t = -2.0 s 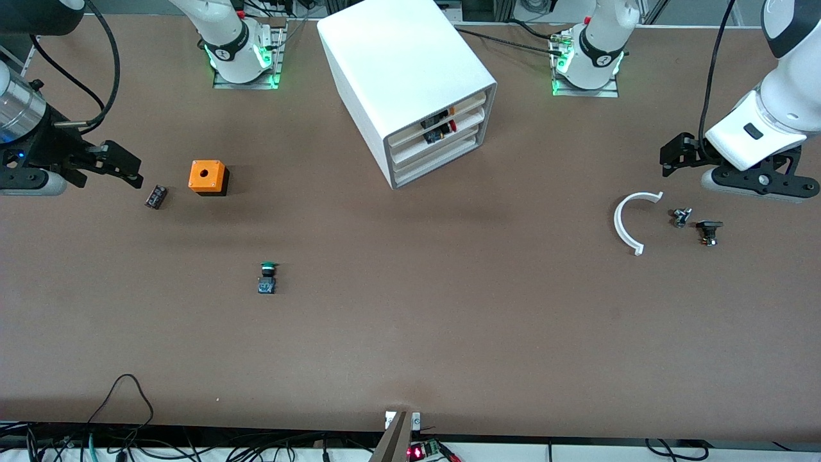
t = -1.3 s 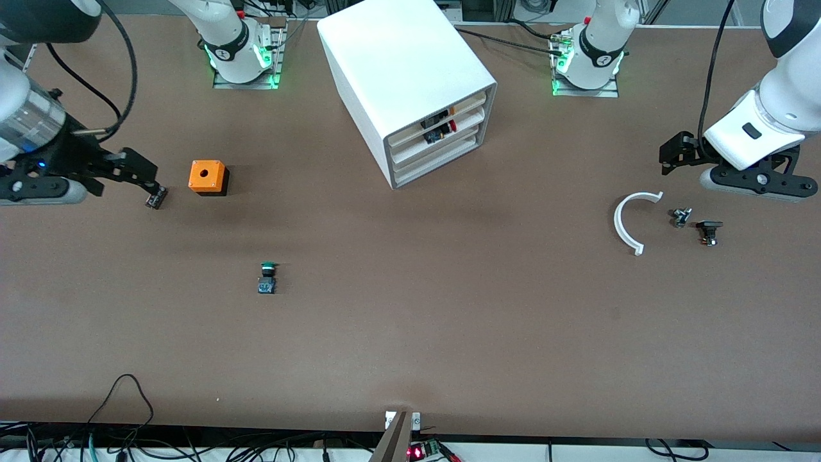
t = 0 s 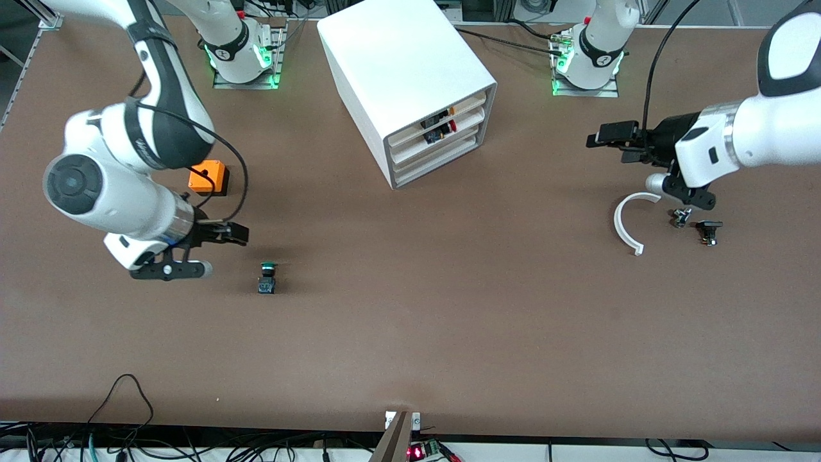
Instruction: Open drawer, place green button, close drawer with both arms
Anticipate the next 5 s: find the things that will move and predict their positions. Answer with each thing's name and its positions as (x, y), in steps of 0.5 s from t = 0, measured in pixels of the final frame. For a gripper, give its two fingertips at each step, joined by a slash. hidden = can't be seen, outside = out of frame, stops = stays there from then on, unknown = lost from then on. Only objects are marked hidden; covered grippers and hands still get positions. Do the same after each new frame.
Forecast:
green push button: (267, 278) (267, 278) (267, 278) (267, 278) (267, 278) (268, 278) (267, 280) (258, 276) (284, 254) (318, 228) (389, 204)
white drawer: (416, 127) (416, 127) (416, 127) (416, 127) (416, 127) (416, 127) (416, 127) (416, 128) (427, 146) (442, 169) (445, 173)
robot's left gripper: (586, 142)/(618, 157) (564, 153)/(580, 173) (526, 171)/(532, 192) (491, 162)/(490, 180) (466, 153)/(468, 167) (456, 144)/(457, 154) (448, 135)/(449, 143) (450, 140)/(450, 142) (463, 171)/(464, 173) (478, 192)/(478, 194) (495, 199)/(498, 210)
robot's right gripper: (202, 243)/(243, 242) (226, 264)/(263, 264) (232, 276)/(268, 275) (240, 281)/(275, 280) (250, 286)/(282, 285) (260, 288)/(276, 288) (259, 289)/(274, 289) (250, 287)/(266, 287) (254, 277)/(272, 278) (305, 239)/(324, 243) (373, 201)/(387, 213)

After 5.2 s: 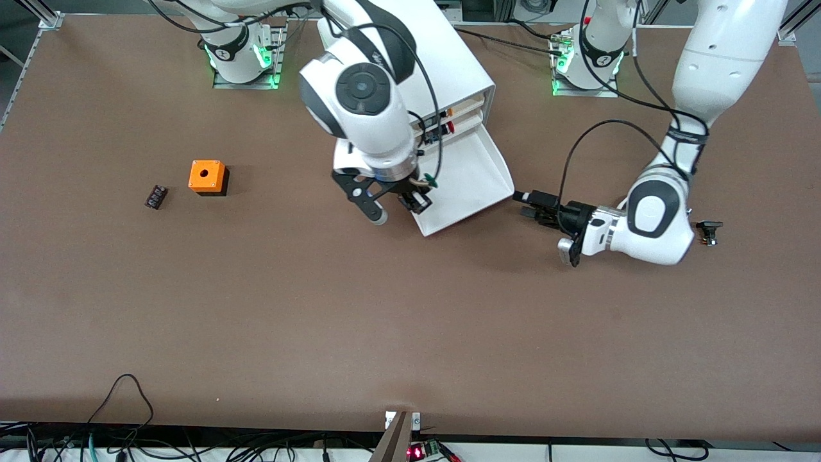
green push button: (419, 194) (456, 194) (466, 197) (466, 200) (466, 200) (466, 200) (463, 197) (452, 179) (442, 162) (436, 153) hidden
white drawer: (446, 175) (446, 175) (446, 175) (446, 175) (446, 175) (446, 175) (444, 171) (432, 152) (422, 138) (416, 129) (416, 127)
robot's left gripper: (512, 196)/(519, 210) (562, 192)/(590, 200) (600, 208)/(640, 211) (597, 230)/(636, 224) (565, 253)/(600, 238) (496, 245)/(526, 229) (470, 228)/(500, 213) (449, 201)/(480, 188) (429, 178)/(460, 165) (425, 170)/(455, 158) (423, 168)/(454, 156)
robot's right gripper: (404, 197)/(415, 209) (442, 194)/(451, 206) (454, 195)/(462, 207) (451, 196)/(463, 217) (423, 213)/(449, 238) (347, 232)/(383, 249) (262, 238)/(301, 247) (178, 233)/(218, 235) (124, 201)/(172, 201) (106, 178)/(156, 179) (91, 168)/(142, 171)

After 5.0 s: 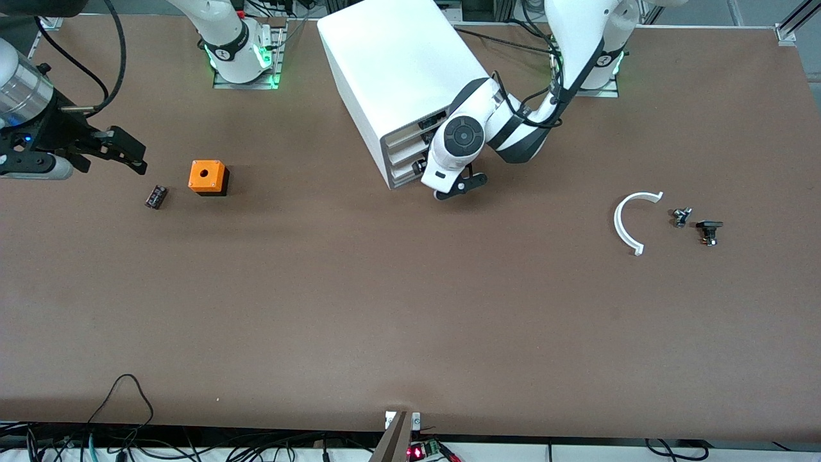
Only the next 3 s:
robot's left gripper: (423, 168)/(454, 156) (427, 173)/(459, 160) (481, 189)/(519, 181) (559, 206)/(607, 210) (655, 196)/(705, 208) (674, 161)/(725, 174) (675, 159)/(726, 172)
robot's right gripper: (91, 168)/(142, 171) (97, 186)/(147, 189) (94, 183)/(145, 186) (84, 183)/(135, 188) (72, 182)/(124, 187) stops

